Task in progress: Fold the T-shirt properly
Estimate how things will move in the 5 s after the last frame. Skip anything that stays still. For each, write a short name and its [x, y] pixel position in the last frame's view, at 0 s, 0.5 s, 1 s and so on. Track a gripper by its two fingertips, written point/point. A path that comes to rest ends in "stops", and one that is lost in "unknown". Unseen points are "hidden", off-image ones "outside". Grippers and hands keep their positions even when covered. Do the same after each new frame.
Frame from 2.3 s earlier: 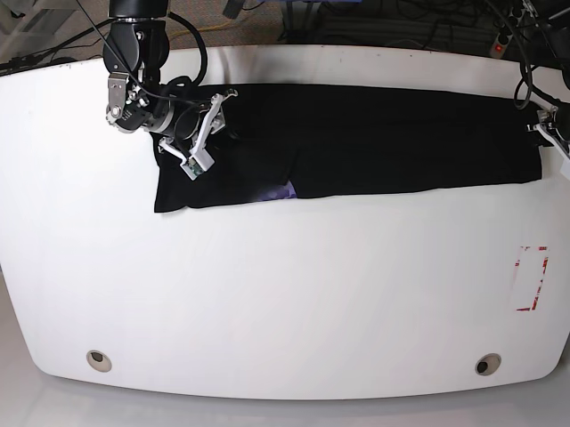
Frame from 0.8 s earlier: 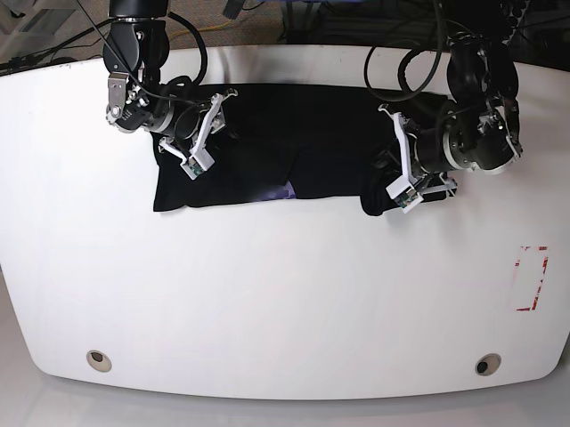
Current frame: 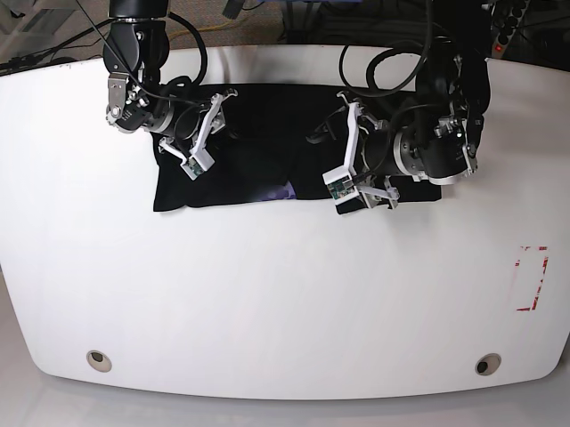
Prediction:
robot's left gripper: [327, 179]/[310, 144] [350, 187]/[332, 152] [329, 157]/[318, 122] [335, 151]/[330, 137] [320, 149]/[319, 147] [330, 127]/[330, 125] [332, 127]/[331, 124] [337, 138]/[332, 122] [331, 140]/[325, 125] [326, 133]/[325, 130] [320, 102]/[319, 99]

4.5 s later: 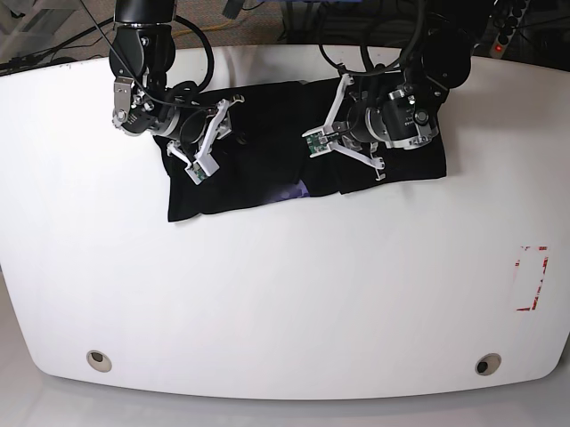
black T-shirt with sun print: [301, 142] [299, 139] [300, 139] [302, 142] [299, 144] [294, 155] [289, 165] [289, 165] [284, 166] [256, 171] [238, 178]
robot's left gripper: [326, 133]/[325, 130] [320, 102]/[319, 99] [322, 110]/[318, 85] [320, 142]/[315, 122] [420, 148]/[411, 136] [410, 145]/[401, 135] [415, 172]/[408, 161] [415, 172]/[407, 161] [415, 170]/[407, 159] [403, 176]/[394, 165] [343, 183]/[334, 172]
robot's right gripper: [248, 138]/[234, 145] [248, 138]/[234, 145] [248, 138]/[234, 145] [253, 141]/[239, 147] [245, 146]/[232, 151] [243, 150]/[230, 156] [180, 178]/[153, 180] [155, 177]/[133, 172] [192, 181]/[171, 176] [183, 174]/[181, 174] [148, 190]/[146, 190]

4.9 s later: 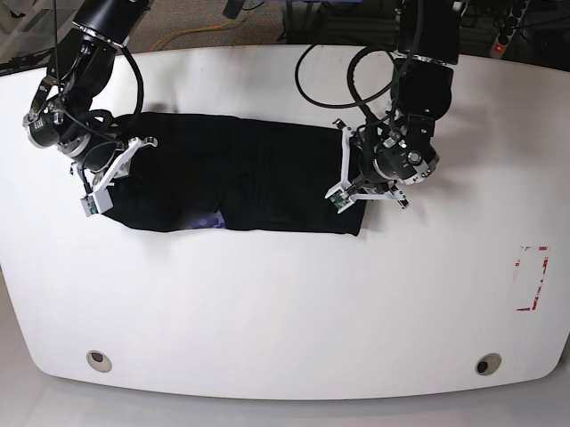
black T-shirt with sun print: [233, 174] [256, 191] [268, 199] [270, 196] [271, 195] [273, 194] [277, 194] [282, 193] [280, 196] [275, 196] [289, 189]
robot's left gripper: [353, 183]/[344, 173] [315, 179]/[306, 168] [309, 181]/[301, 170] [324, 222]/[307, 203] [485, 208]/[463, 195] [500, 203]/[478, 189] [475, 198]/[455, 184] [426, 200]/[408, 181] [314, 205]/[301, 181] [296, 184]/[284, 161] [346, 196]/[334, 176]
robot's right gripper: [148, 185]/[146, 185] [211, 214]/[209, 215] [272, 223]/[270, 224] [286, 212]/[265, 226] [338, 198]/[316, 212] [305, 227]/[281, 244] [324, 201]/[302, 214] [337, 212]/[315, 229] [254, 260]/[236, 269] [246, 255]/[235, 260] [233, 222]/[222, 228]

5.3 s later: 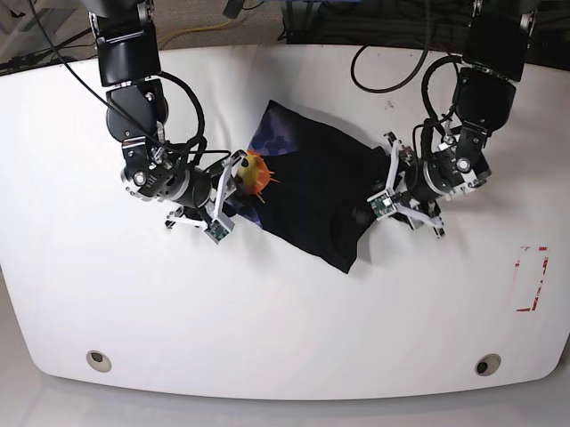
black T-shirt with sun print: [309, 184] [309, 189] [308, 193] [324, 196] [348, 198] [348, 199] [378, 194] [456, 177] [534, 161] [565, 154] [565, 154]
robot's left gripper: [382, 213]/[370, 192] [365, 213]/[350, 190] [336, 179]/[321, 159] [375, 209]/[361, 190] [401, 240]/[384, 221] [359, 237]/[323, 214] [369, 212]/[334, 200] [509, 181]/[477, 167] outside/[556, 167] [533, 224]/[496, 215] [443, 174]/[411, 167]
robot's right gripper: [243, 204]/[232, 212] [256, 223]/[245, 232] [235, 213]/[224, 220] [258, 172]/[247, 181] [305, 168]/[294, 177] [271, 188]/[259, 198] [245, 198]/[233, 206] [229, 211]/[217, 220] [232, 204]/[219, 213] [212, 225]/[200, 234] [168, 183]/[154, 187]

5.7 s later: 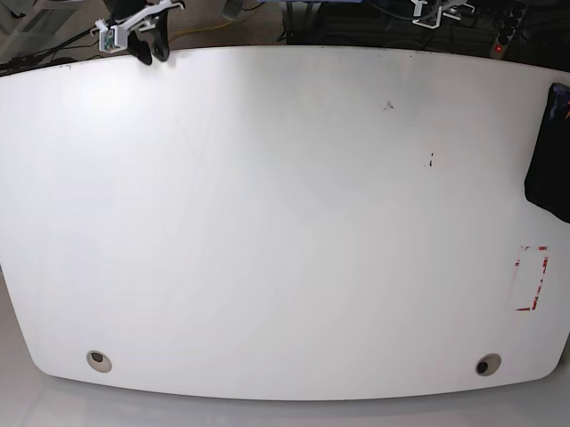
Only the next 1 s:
robot's left gripper: [421, 36]/[389, 27] outside outside
robot's right gripper: [160, 62]/[147, 64] outside outside

